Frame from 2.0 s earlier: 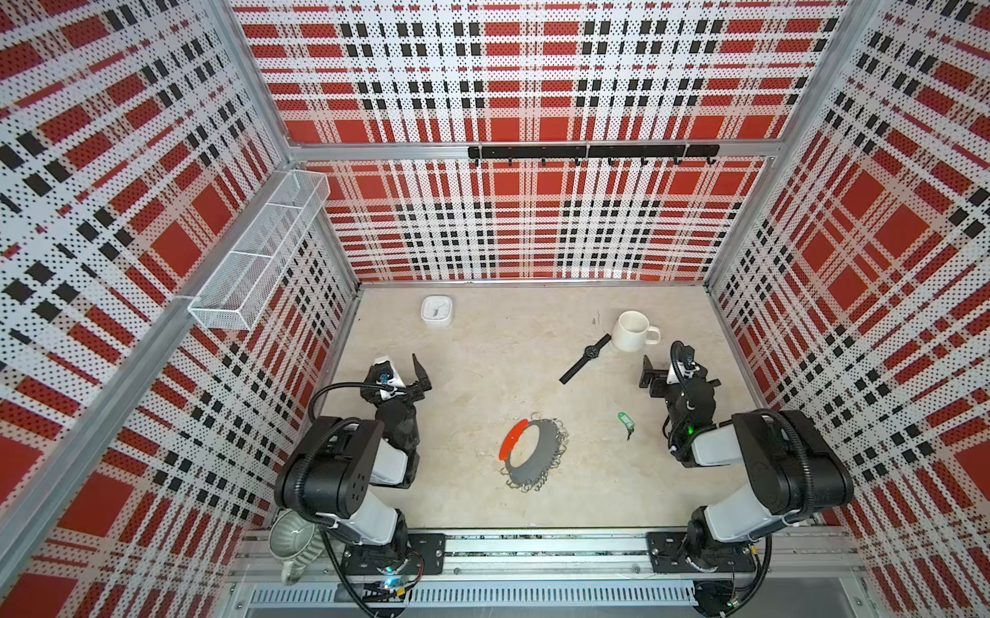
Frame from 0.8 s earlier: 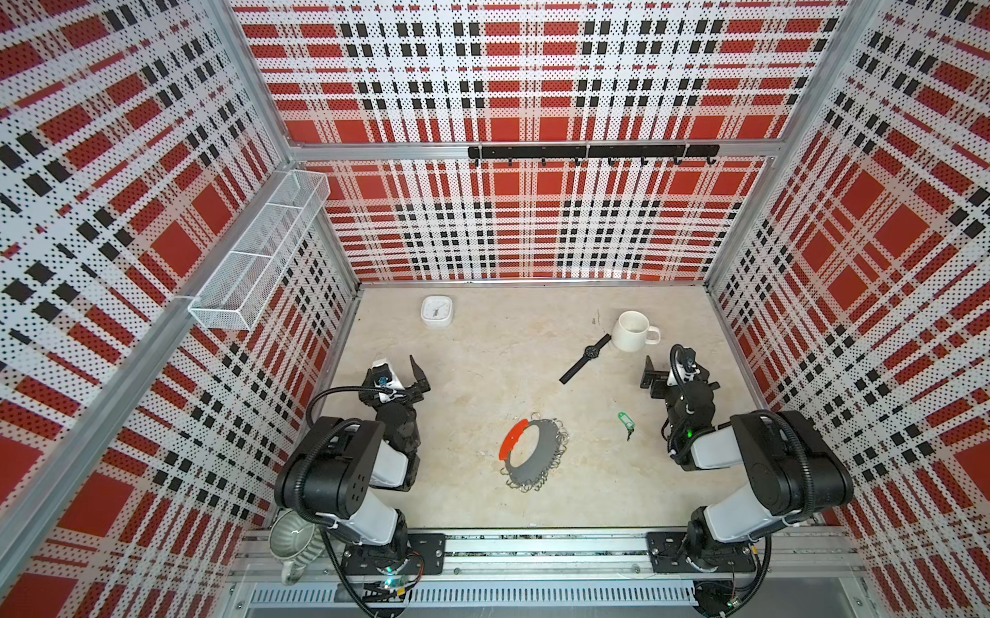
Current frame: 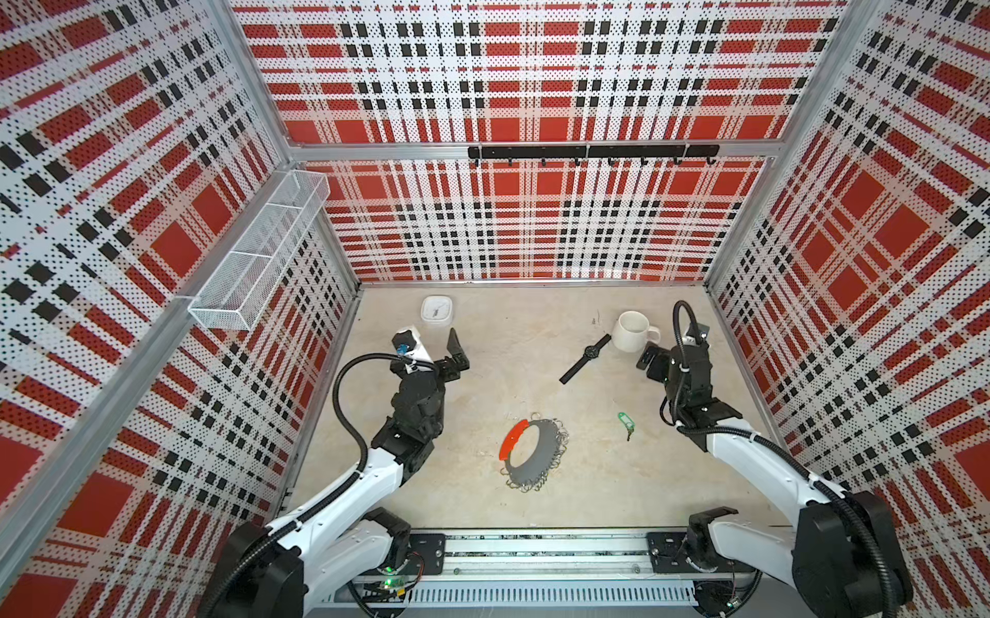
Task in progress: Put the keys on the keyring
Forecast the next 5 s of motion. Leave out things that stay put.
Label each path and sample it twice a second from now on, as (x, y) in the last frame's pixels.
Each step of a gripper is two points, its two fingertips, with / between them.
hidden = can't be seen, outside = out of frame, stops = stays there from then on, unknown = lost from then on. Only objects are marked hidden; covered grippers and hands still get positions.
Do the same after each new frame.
robot's left gripper: (414, 342)/(453, 331) (506, 384)/(537, 395) (532, 400)/(549, 414) (535, 408)/(549, 422) (546, 413)/(556, 425) (548, 416)/(556, 425) (548, 417)/(553, 424) (551, 418)/(552, 419) (552, 410)/(552, 410) (555, 404)/(556, 404) (557, 397)/(557, 397)
robot's right gripper: (649, 343)/(688, 357) (595, 370)/(624, 378) (597, 370)/(617, 374) (592, 370)/(621, 376) (598, 366)/(626, 370) (602, 364)/(631, 369) (604, 362)/(633, 368) (614, 360)/(635, 367) (632, 348)/(629, 348) (611, 353)/(630, 354) (586, 385)/(596, 383)

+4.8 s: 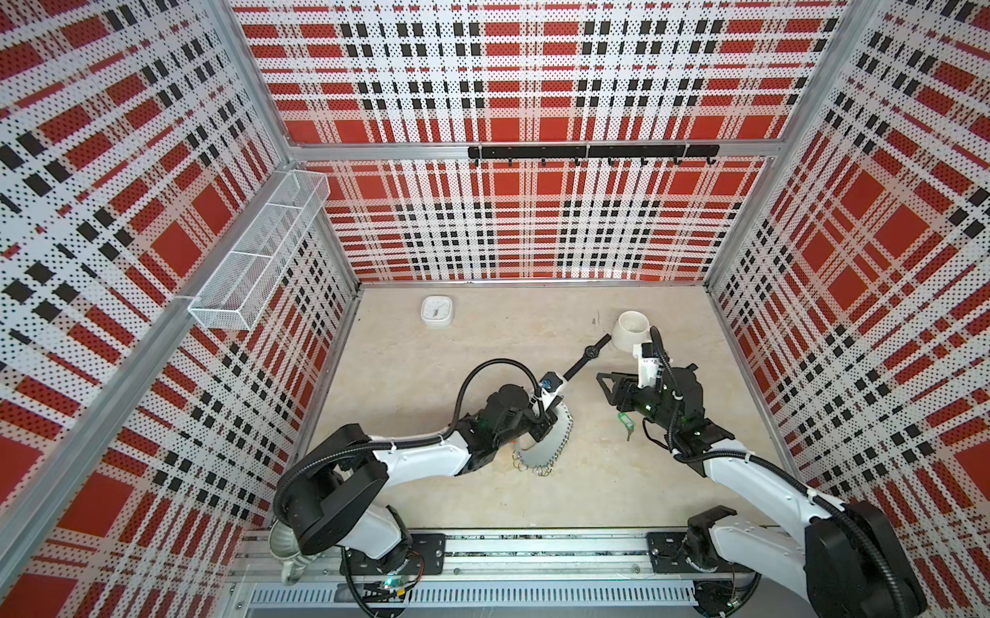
metal keyring with red handle: (538, 437) (542, 431) (545, 427) (547, 425) (548, 422) (550, 419) (551, 418) (553, 414) (553, 413) (551, 411) (543, 412)
robot's right gripper: (598, 376)/(611, 375) (573, 393)/(579, 388) (562, 394)/(568, 388) (564, 393)/(569, 386) (563, 396)/(566, 391) (560, 399)/(564, 394) (559, 402)/(564, 395) (558, 398)/(564, 391) (557, 397)/(562, 391) (555, 396)/(558, 392) (554, 397)/(555, 396)

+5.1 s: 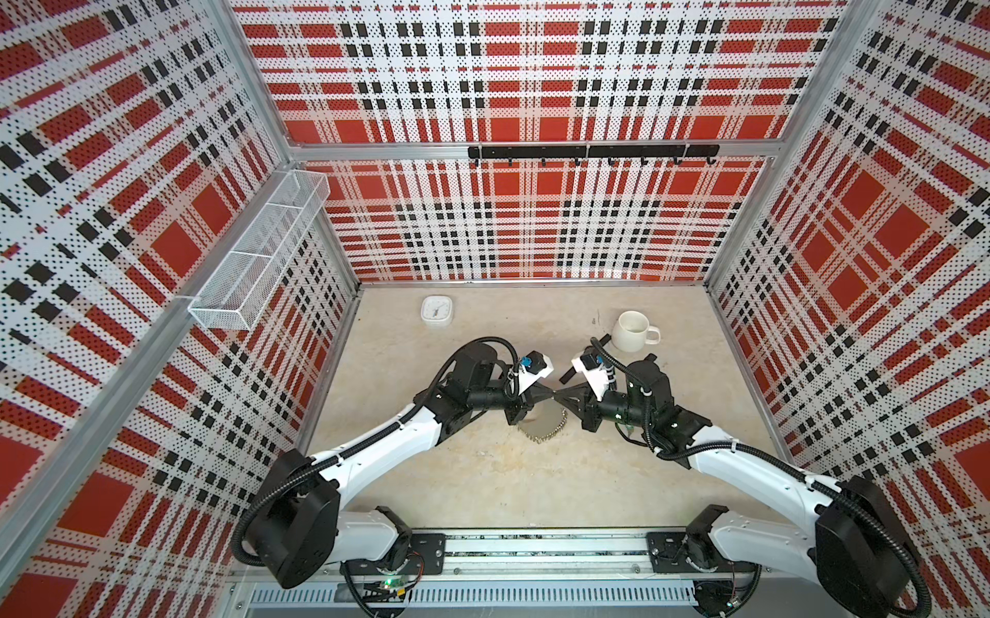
metal keyring with red handle: (541, 413) (544, 388) (540, 372) (539, 363) (543, 351) (537, 349) (534, 339) stops
robot's left gripper: (552, 394)/(552, 395) (530, 367)/(540, 380) (511, 358)/(523, 362) (489, 357)/(502, 354) (506, 358)/(516, 357) (523, 329)/(528, 330) (533, 321)/(537, 322) (547, 317)/(549, 317) (533, 309)/(537, 309) stops
robot's right gripper: (554, 397)/(555, 395) (556, 380)/(557, 379) (555, 367)/(556, 367) (552, 354)/(552, 353) (557, 338)/(557, 338) (555, 335)/(555, 335) (551, 327)/(552, 327) (553, 316)/(553, 316) stops

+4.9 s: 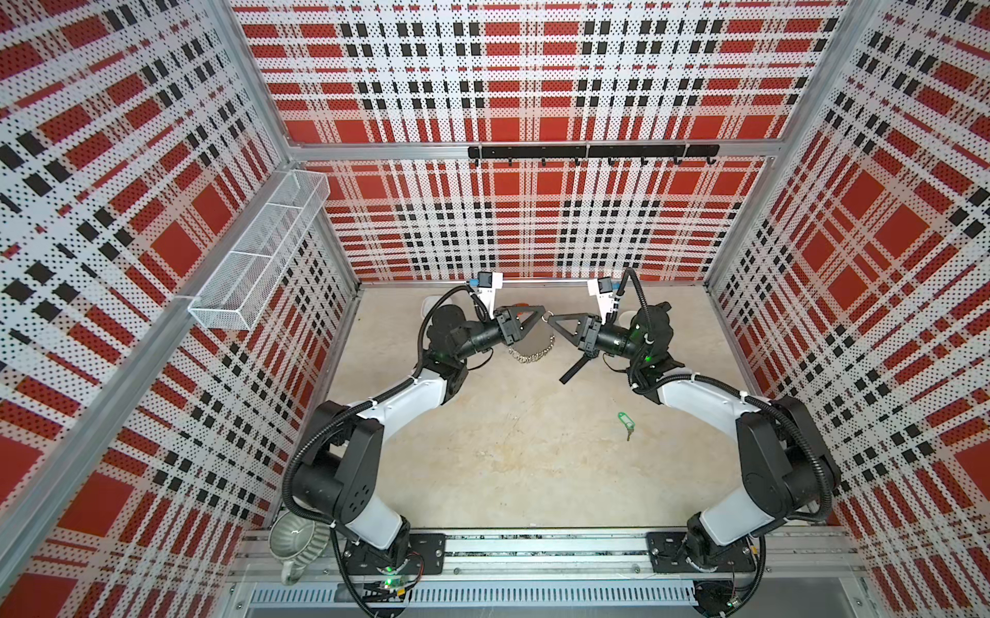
metal keyring with red handle: (531, 334) (529, 334) (527, 338) (525, 342) (520, 349) (514, 357) (521, 364) (540, 361) (544, 357) (526, 368) (532, 367)
robot's left gripper: (540, 309)/(544, 310) (541, 309)/(545, 310) (540, 310)/(543, 310) (540, 315)/(542, 315) (536, 323)/(538, 324) (533, 326)/(533, 327) (532, 327)/(532, 327) (542, 338)/(542, 338) stops
robot's right gripper: (549, 320)/(549, 320) (545, 320)/(545, 320) (543, 319)/(543, 319) (541, 323)/(541, 323) (538, 328)/(538, 328) (533, 328)/(533, 328) (541, 323)/(554, 319) (565, 324)/(573, 320) (549, 345)/(554, 340) (543, 348)/(546, 344) (542, 349)/(546, 344)

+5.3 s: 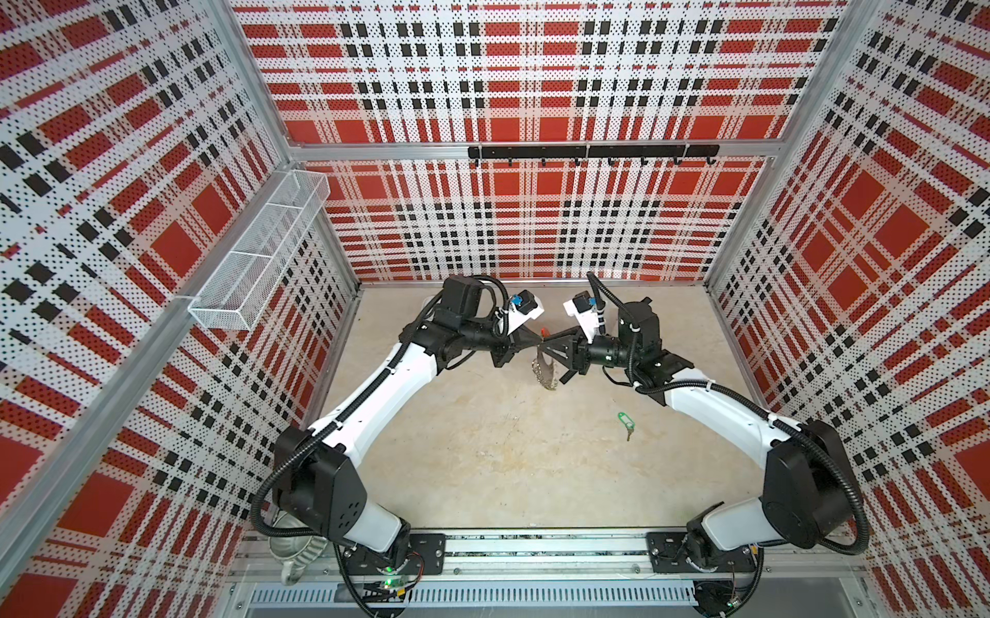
metal keyring with red handle: (544, 360) (525, 369) (528, 369) (539, 367) (548, 368) (557, 369) (552, 371) (548, 373) (543, 369) (535, 348) (529, 353)
robot's left gripper: (539, 340)/(539, 340) (539, 341)/(539, 341) (539, 342)/(539, 342) (538, 343)/(538, 343) (537, 342)/(537, 342) (528, 325)/(535, 336) (512, 326)/(519, 332) (522, 321)/(527, 328) (534, 326)/(535, 329) stops

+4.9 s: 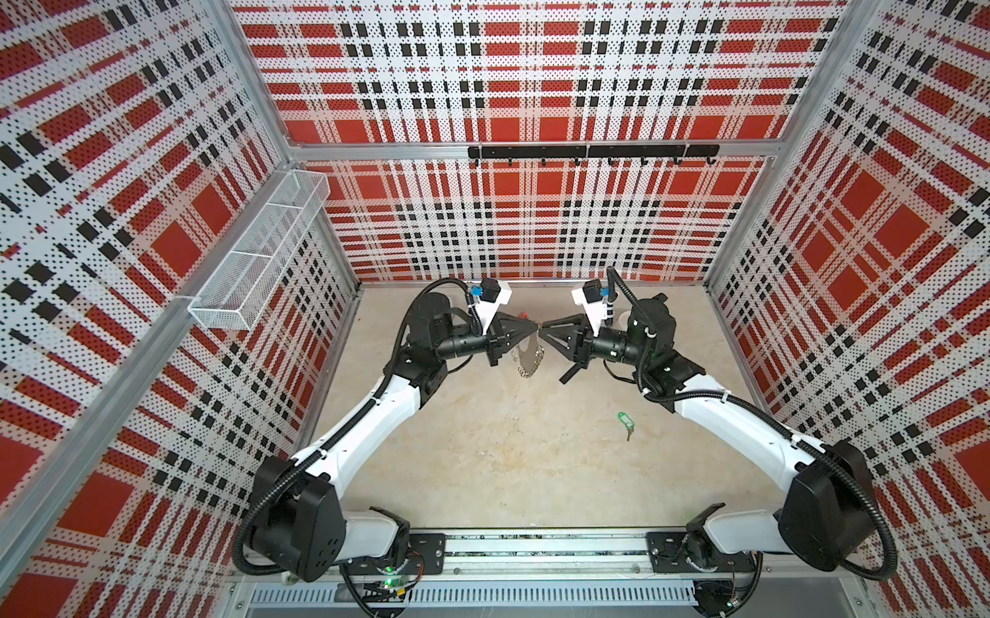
metal keyring with red handle: (529, 346) (527, 372) (538, 369) (537, 356) (537, 353) (534, 369) (538, 354) stops

